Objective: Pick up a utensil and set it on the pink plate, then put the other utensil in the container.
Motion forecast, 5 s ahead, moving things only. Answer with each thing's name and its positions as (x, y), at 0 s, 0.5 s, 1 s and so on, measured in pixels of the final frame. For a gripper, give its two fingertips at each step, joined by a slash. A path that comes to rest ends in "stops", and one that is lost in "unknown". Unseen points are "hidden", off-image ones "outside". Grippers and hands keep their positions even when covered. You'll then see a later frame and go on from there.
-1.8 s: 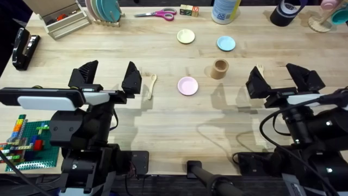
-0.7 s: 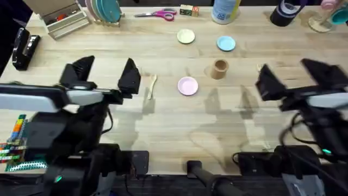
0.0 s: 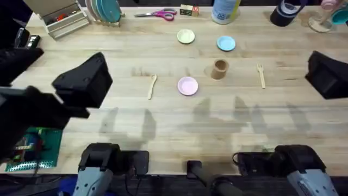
wooden spoon: (152, 86) (152, 86) (152, 86) (152, 86) (152, 86) (152, 86) (152, 86) (152, 86) (151, 90) (162, 88) (180, 81)
robot's left gripper: (36, 49)/(91, 52) (56, 57)/(105, 62) (79, 57)/(118, 60) (93, 62)/(127, 64) (126, 72)/(152, 77) (137, 78)/(159, 83) (140, 80)/(161, 83) (144, 82)/(153, 83) (150, 83)/(150, 83) (164, 81)/(164, 81) (182, 74)/(182, 74)
robot's right gripper: (313, 50)/outside (301, 61)/outside (288, 66)/(328, 58) (285, 65)/(324, 58) stops

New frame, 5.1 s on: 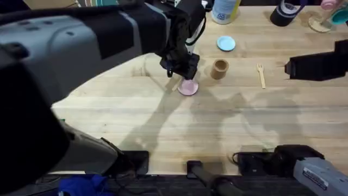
wooden spoon: (183, 79) (184, 84) stops
robot's left gripper: (183, 75)/(183, 75) (185, 81)/(186, 81) (181, 80)/(191, 83) (178, 77)/(194, 82) (165, 70)/(191, 80) (149, 74)/(177, 88) (129, 76)/(161, 94) (122, 82)/(155, 106) (128, 77)/(160, 106) (127, 80)/(158, 110) (125, 85)/(156, 114)
robot's right gripper: (285, 65)/(325, 58) (285, 65)/(324, 58) (285, 65)/(325, 58) (285, 65)/(325, 58) (285, 65)/(325, 58) (285, 65)/(324, 58) (285, 65)/(324, 58) (280, 65)/(318, 58) (277, 67)/(314, 61) (283, 64)/(323, 58) (296, 60)/(338, 57)

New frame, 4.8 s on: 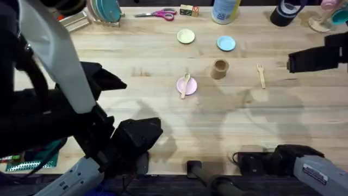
wooden fork: (262, 76) (262, 76) (262, 76) (262, 76) (262, 76) (262, 76) (262, 76) (262, 76) (262, 75) (261, 70) (256, 59)
robot's right gripper: (288, 63)/(329, 57) (284, 65)/(320, 63) (264, 70)/(292, 68) (253, 72)/(277, 71) (248, 73)/(270, 73) (249, 73)/(269, 73) (255, 73)/(266, 73) (254, 73)/(266, 73) (260, 72)/(260, 72) (258, 74)/(258, 74) (252, 54)/(252, 54)

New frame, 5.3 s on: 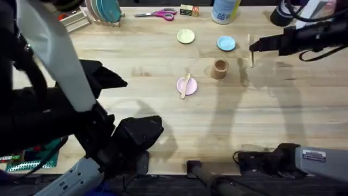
wooden fork: (251, 50) (250, 36) (243, 32) (234, 40) (229, 46) (221, 53) (218, 59) (216, 60) (215, 62) stops
robot's right gripper: (248, 47)/(248, 47) (246, 34)/(247, 34) (240, 29)/(240, 29) (231, 41)/(231, 41) (227, 43)/(227, 43) (218, 51)/(218, 51) (214, 59)/(214, 59) (214, 62)/(214, 55) (215, 61)/(215, 51) (220, 41)/(221, 20) (229, 27)/(231, 22)

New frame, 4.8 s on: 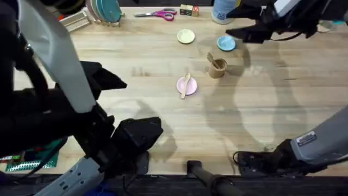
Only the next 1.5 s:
robot's right gripper: (223, 28)/(223, 15) (234, 42)/(238, 39) (253, 66)/(266, 55) (268, 75)/(290, 61)

